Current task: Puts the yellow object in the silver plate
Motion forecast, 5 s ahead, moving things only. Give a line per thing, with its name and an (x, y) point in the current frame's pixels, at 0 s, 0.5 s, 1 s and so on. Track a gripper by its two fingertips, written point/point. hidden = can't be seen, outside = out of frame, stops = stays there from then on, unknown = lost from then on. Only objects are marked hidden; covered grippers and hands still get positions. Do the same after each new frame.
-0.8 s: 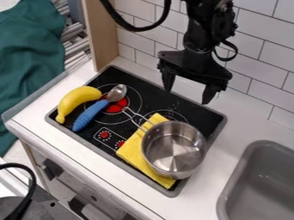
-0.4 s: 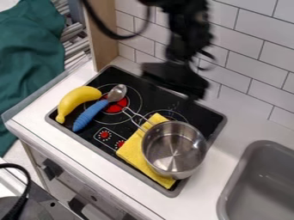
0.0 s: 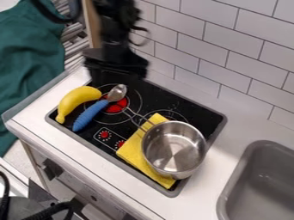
yellow toy banana: (76, 100) (76, 100) (76, 99) (75, 98) (82, 88) (102, 73) (127, 101) (152, 124) (173, 137) (172, 145) (171, 150)
black robot gripper: (96, 86)/(130, 93) (71, 93)/(103, 99) (55, 100)/(85, 104) (55, 106)/(82, 108) (68, 95)/(87, 97) (87, 79)/(108, 82) (109, 105)/(133, 112) (134, 124)/(158, 136) (156, 135)/(179, 149) (150, 138)/(180, 154) (147, 139)/(181, 156)

